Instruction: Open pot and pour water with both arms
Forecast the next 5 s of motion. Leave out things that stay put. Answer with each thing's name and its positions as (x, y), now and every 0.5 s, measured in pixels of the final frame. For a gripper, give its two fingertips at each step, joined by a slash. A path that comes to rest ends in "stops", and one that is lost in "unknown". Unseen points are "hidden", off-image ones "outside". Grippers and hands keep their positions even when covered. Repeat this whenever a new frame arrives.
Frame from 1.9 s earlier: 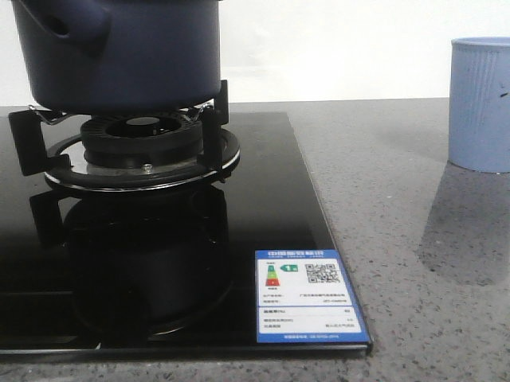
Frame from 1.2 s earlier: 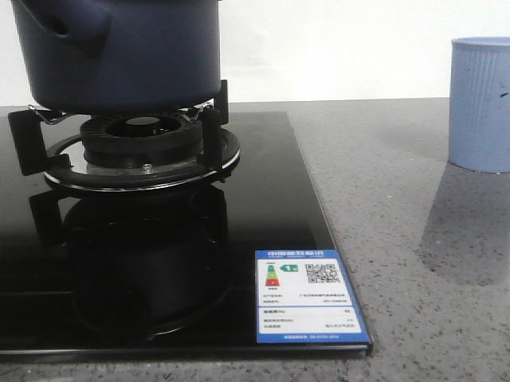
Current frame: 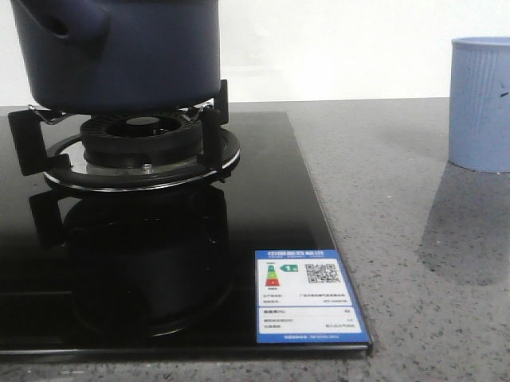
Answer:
light blue ribbed cup: (488, 104) (488, 104) (488, 104) (488, 104) (488, 104) (488, 104) (490, 103) (461, 46) hidden hidden hidden
black right gripper: outside outside outside (490, 109)/(508, 95) (477, 114)/(507, 100) (456, 121)/(503, 107) (446, 125)/(500, 111) (418, 67)/(470, 55) outside outside outside

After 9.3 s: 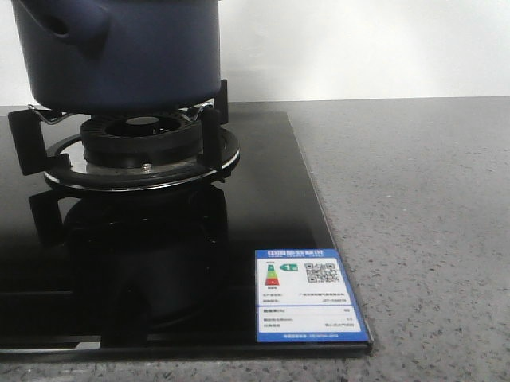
light blue ribbed cup: hidden hidden (508, 49) (488, 81) (471, 99) (475, 99) stops
black right gripper: outside outside (479, 70)/(508, 60) (453, 105)/(497, 95) (433, 127)/(484, 115) (437, 128)/(488, 115) (435, 133)/(496, 117) (452, 128)/(506, 112) (472, 111)/(508, 98) outside outside

